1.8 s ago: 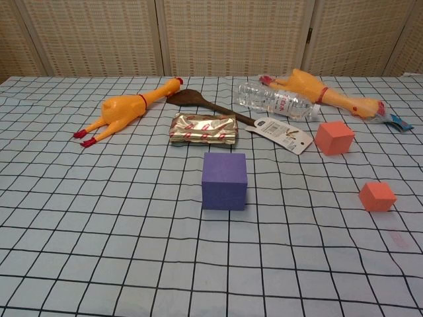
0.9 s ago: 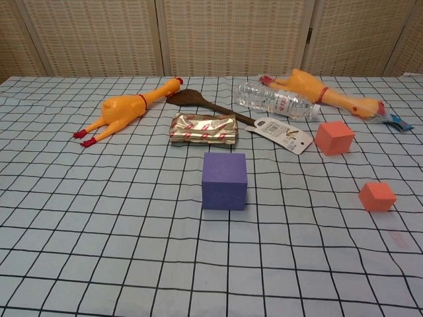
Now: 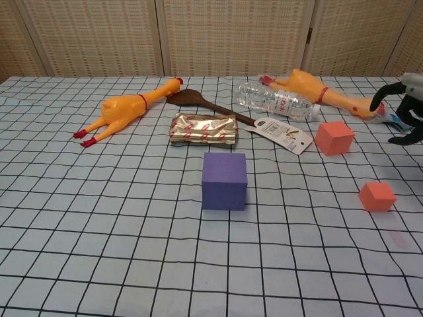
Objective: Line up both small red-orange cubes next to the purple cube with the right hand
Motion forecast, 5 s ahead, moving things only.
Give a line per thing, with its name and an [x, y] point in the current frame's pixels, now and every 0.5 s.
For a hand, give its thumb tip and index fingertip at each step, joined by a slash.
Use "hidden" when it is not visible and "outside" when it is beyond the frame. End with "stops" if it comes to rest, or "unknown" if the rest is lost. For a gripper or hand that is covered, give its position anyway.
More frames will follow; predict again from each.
larger red-orange cube: [334, 138] [334, 138] [333, 136] [330, 139] [322, 139] [326, 141] [304, 164] [283, 177] [274, 182] [269, 185] [267, 184]
wooden spatula with white tag: [241, 120] [241, 120] [241, 120] [241, 120] [235, 121] [232, 126] stops
gold foil snack packet: [204, 129] [204, 129] [204, 129] [204, 129] [200, 130] [196, 131] stops
right robot hand: [389, 141]/[372, 110] [356, 139]/[342, 114] [344, 144]/[332, 119] [335, 149]/[325, 122] [326, 149]/[317, 121] [329, 154]/[318, 123] [307, 177]/[297, 145] [286, 189]/[278, 157] [275, 194]/[269, 163] [270, 197]/[263, 165] [272, 197]/[259, 154]

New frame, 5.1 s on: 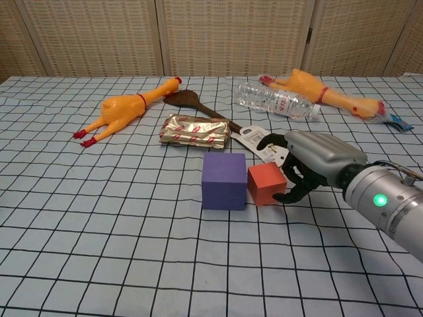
larger red-orange cube: [267, 184] [268, 184] [268, 184] [268, 184] [265, 183] [257, 180] stops
smaller red-orange cube: [377, 197] [377, 197] [377, 197] [377, 197] [377, 197] [377, 197] [377, 197] [377, 197] [377, 197] [376, 195] [363, 187]
right robot hand: [274, 196]/[258, 149] [309, 190]/[291, 151] [317, 178]/[306, 179] [306, 185]/[294, 186] [297, 188]/[283, 188] [291, 188]/[276, 186] [311, 182]/[294, 176] [356, 192]/[338, 170] [387, 201]/[368, 171] [382, 206]/[367, 178] [363, 198]/[358, 173]

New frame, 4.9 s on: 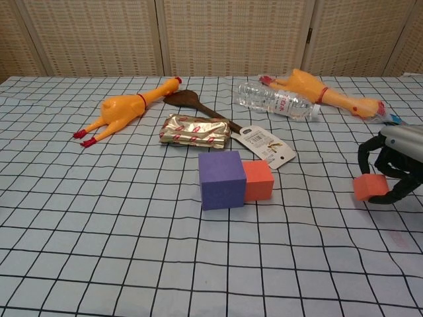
smaller red-orange cube: [371, 188] [334, 183] [305, 180] [295, 181] [286, 183] [280, 184] [278, 182] [277, 181] stops
right robot hand: [370, 199]/[366, 174] [333, 194]/[330, 169] [303, 191]/[302, 166] [293, 192]/[293, 168] [285, 194]/[284, 169] [276, 195]/[276, 171] [279, 194]/[273, 166] [285, 193]/[272, 161] [300, 192]/[284, 162] [301, 189]/[287, 172] [298, 190]/[286, 175]

